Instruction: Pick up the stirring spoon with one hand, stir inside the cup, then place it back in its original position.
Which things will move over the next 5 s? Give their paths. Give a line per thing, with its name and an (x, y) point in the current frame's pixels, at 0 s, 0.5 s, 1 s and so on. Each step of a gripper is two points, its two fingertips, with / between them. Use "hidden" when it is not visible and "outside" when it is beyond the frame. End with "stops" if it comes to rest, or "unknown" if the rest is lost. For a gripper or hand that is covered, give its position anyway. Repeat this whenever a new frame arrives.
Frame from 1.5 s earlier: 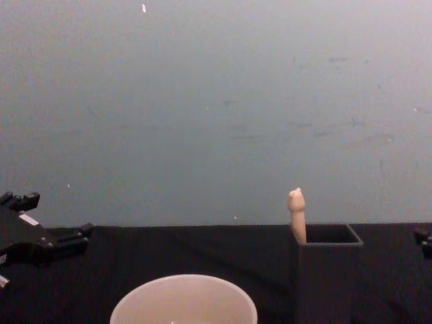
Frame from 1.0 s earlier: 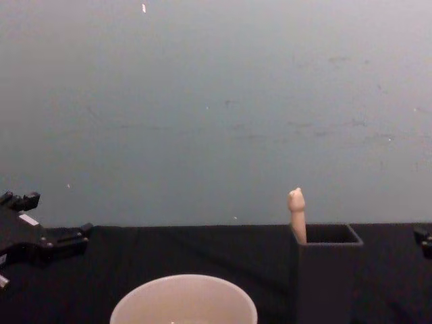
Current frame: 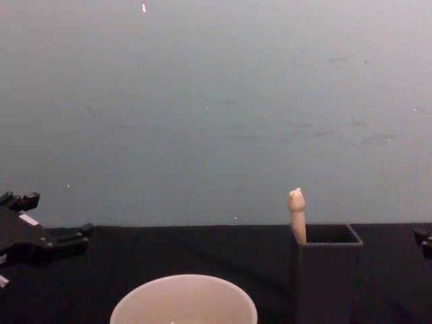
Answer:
robot's right gripper: (422, 234)/outside (422, 234)/outside (422, 234)/outside (419, 221)/outside (405, 176)/outside (359, 191)/(400, 171) (322, 217)/(360, 192) (292, 223)/(330, 198) (277, 221)/(315, 199) (274, 222)/(312, 202) (274, 221)/(312, 201)

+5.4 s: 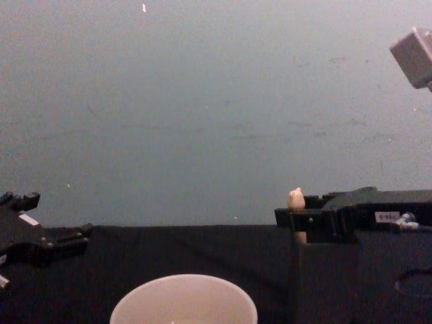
wooden-handled metal spoon: (302, 259) (304, 255) (304, 254) (308, 234) (315, 170) (316, 121) (281, 121) (247, 145) (228, 189) (209, 233) (203, 256)
robot's right gripper: (280, 217)/(305, 204) (291, 212)/(299, 208) (292, 212)/(299, 208) (297, 190)/(304, 187) (310, 125)/(318, 123) (318, 64)/(327, 63) (293, 56)/(302, 55) (238, 88)/(247, 86) (208, 139)/(217, 136) (201, 184)/(210, 178) (199, 204)/(208, 198)

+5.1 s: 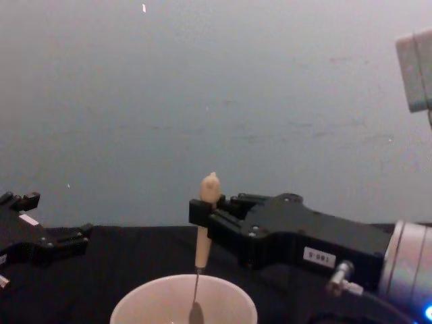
wooden-handled metal spoon: (203, 259) (201, 270) (200, 279) (200, 280) (204, 281) (213, 287) (218, 296) (208, 299) (200, 289) (192, 280) (202, 284)
robot's right gripper: (198, 206)/(207, 200) (192, 222)/(201, 216) (192, 230)/(201, 223) (193, 230)/(202, 223) (194, 234)/(203, 227) (206, 234)/(215, 227) (217, 240)/(226, 234) (196, 261)/(205, 253) (174, 248)/(184, 241) (184, 234)/(194, 228) (217, 228)/(226, 222)

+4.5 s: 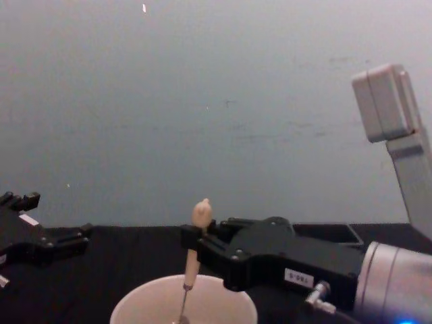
wooden-handled metal spoon: (191, 279) (203, 285) (215, 290) (184, 296) (185, 277) (206, 276) (227, 276) (217, 293) (187, 292) (183, 279) (199, 274)
robot's right gripper: (186, 233)/(196, 227) (218, 228)/(227, 222) (215, 240)/(224, 234) (183, 246)/(192, 239) (183, 230)/(192, 225) (214, 222)/(223, 217) (230, 224)/(238, 219) (217, 243)/(226, 237) (185, 242)/(195, 236) (178, 232)/(187, 226) (198, 228)/(207, 223)

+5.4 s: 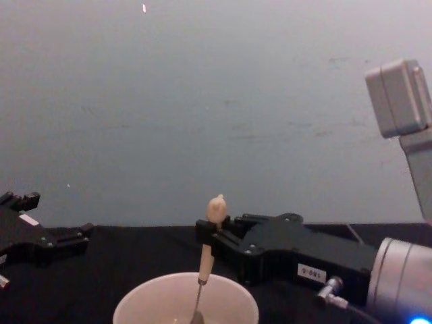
wooden-handled metal spoon: (205, 274) (222, 217) (238, 159) (283, 126) (315, 141) (330, 148) (332, 164) (330, 201) (325, 240) (322, 257) (313, 263)
robot's right gripper: (204, 228)/(213, 222) (210, 185)/(220, 181) (227, 110)/(237, 107) (289, 80)/(298, 78) (326, 99)/(336, 96) (334, 103)/(344, 100) (334, 116)/(344, 113) (332, 152)/(341, 149) (322, 197)/(331, 193) (317, 217)/(326, 213) (316, 216)/(328, 211)

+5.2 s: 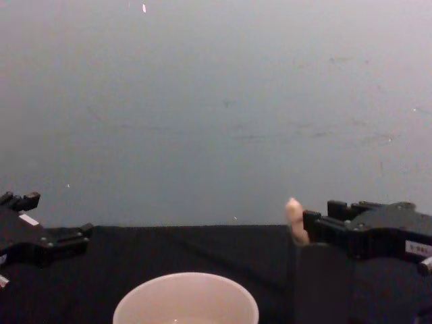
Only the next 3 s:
robot's right gripper: (311, 217)/(331, 209) (299, 222)/(341, 204) (295, 210)/(344, 190) (354, 149)/(409, 142) (367, 220)/(422, 209) (364, 230)/(418, 218) (364, 229)/(419, 217)

